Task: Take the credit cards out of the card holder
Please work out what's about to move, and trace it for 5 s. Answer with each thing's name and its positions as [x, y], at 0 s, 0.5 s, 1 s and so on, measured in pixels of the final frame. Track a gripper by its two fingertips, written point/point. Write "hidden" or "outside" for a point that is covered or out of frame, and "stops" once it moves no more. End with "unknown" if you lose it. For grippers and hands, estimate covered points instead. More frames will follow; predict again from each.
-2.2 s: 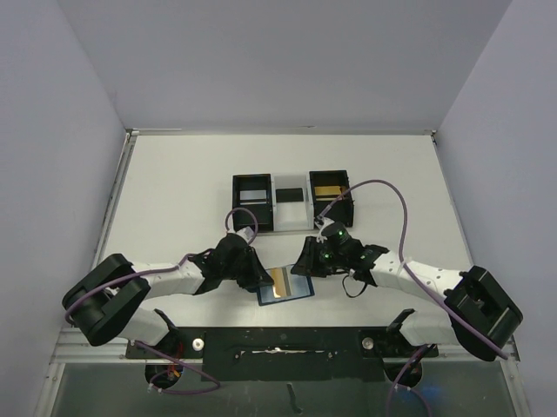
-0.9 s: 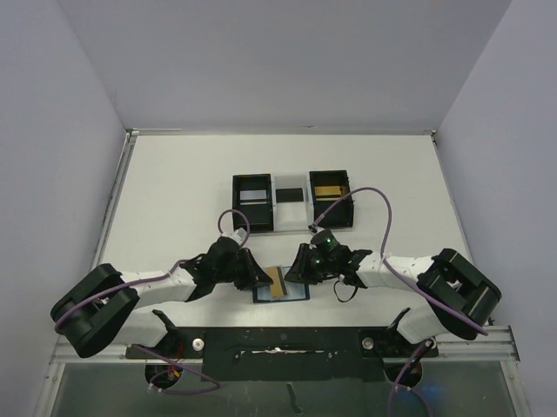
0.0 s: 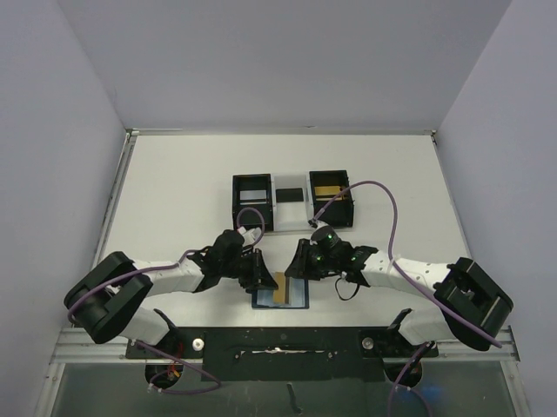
gold card with black stripe: [281, 288] [282, 288] [281, 288] [280, 288] [278, 288] [279, 287] [279, 286] [274, 283] [267, 277] [266, 275] [271, 269]
left gripper: [278, 286]/[274, 288] [278, 286]/[274, 289] [277, 287]/[273, 289] [274, 287]/[271, 290] [273, 287]/[270, 289] [275, 285]/[272, 288] [277, 284]/[273, 287] [273, 282]/[269, 285] [266, 277]/[263, 280] [265, 275]/[262, 278] [269, 269]/[266, 272]
right gripper: [285, 274]/[290, 277] [286, 276]/[291, 280] [288, 279]/[293, 283] [290, 280]/[295, 284] [288, 280]/[292, 284] [284, 281]/[289, 285] [288, 283]/[292, 286] [288, 281]/[294, 284] [287, 280]/[292, 282] [284, 284]/[289, 287] [290, 267]/[301, 275]

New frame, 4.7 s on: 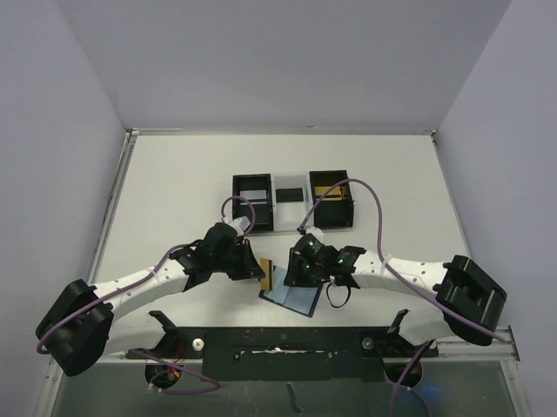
gold card with black stripe: [266, 275] [275, 265] [284, 256] [290, 256] [291, 255] [305, 240] [322, 226] [339, 212] [354, 198] [331, 191] [322, 195]
left gripper: [265, 275]/[262, 277] [272, 264]/[270, 268] [282, 256]/[279, 260] [287, 256]/[285, 260] [286, 255]/[285, 259] [269, 237]/[261, 242] [242, 221]/[241, 235] [215, 206]/[222, 229] [188, 191]/[204, 223] stops
right gripper: [285, 283]/[290, 286] [294, 254]/[310, 267] [295, 250]/[317, 265] [295, 252]/[303, 257] [294, 253]/[298, 256] [307, 239]/[311, 242] [324, 225]/[327, 229] [341, 211]/[343, 216] [356, 198]/[358, 203] [332, 192]/[336, 196] [323, 197]/[327, 200]

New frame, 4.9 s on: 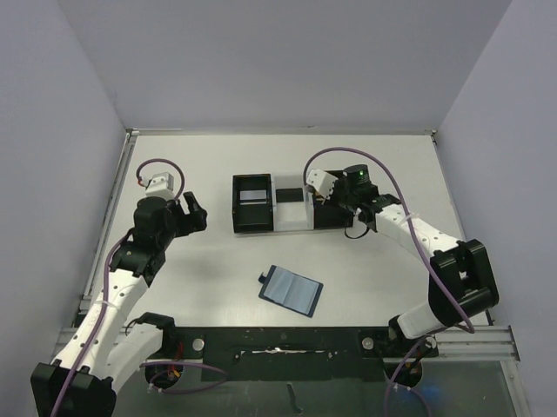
right gripper: [323, 197]/[326, 201] [324, 196]/[327, 199] [324, 195]/[327, 199] [324, 195]/[327, 199] [324, 195]/[328, 200] [325, 189]/[331, 196] [325, 172]/[336, 181] [324, 178]/[334, 185] [323, 186]/[332, 191] stops

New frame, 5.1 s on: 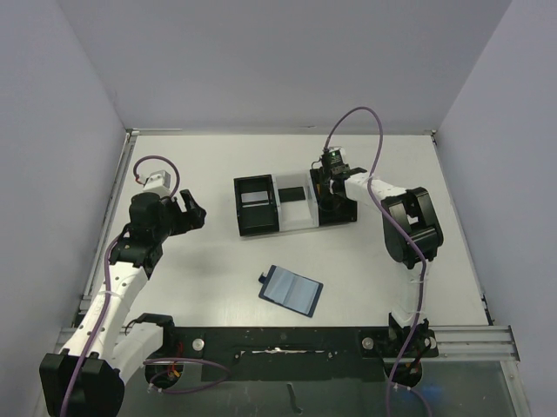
left gripper: [186, 189]/[204, 222] [187, 190]/[205, 222] [204, 196]/[222, 226] [221, 202]/[238, 231] [245, 222]/[260, 253] [254, 247]/[262, 268] [263, 273]/[264, 282] [264, 277]/[263, 284] stops
right gripper: [323, 188]/[331, 191] [323, 187]/[331, 190] [332, 206]/[344, 214] [341, 225]/[358, 238] [316, 262]/[336, 277] [308, 273]/[325, 285] [299, 283]/[313, 292] [301, 283]/[315, 292] [303, 283]/[318, 291] [305, 287]/[319, 294] [307, 289]/[318, 295]

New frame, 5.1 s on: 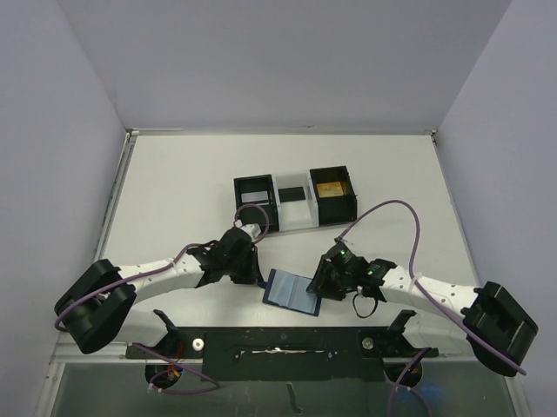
right gripper: [307, 289]/[318, 295] [305, 285]/[316, 290] [300, 286]/[311, 290] [295, 287]/[306, 290] [294, 291]/[304, 293] [295, 293]/[305, 295] [293, 292]/[303, 293] [276, 284]/[287, 286] [268, 279]/[288, 283] [283, 284]/[297, 287] [295, 288]/[304, 290]

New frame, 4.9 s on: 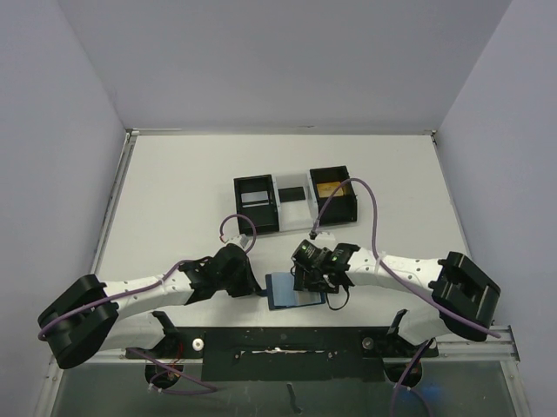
right gripper: [295, 288]/[305, 290] [294, 288]/[303, 289] [292, 288]/[302, 288] [291, 287]/[302, 287] [294, 286]/[304, 286] [292, 286]/[302, 286] [284, 285]/[295, 286] [278, 276]/[289, 279] [275, 281]/[290, 282] [278, 283]/[290, 284] [275, 279]/[290, 280]

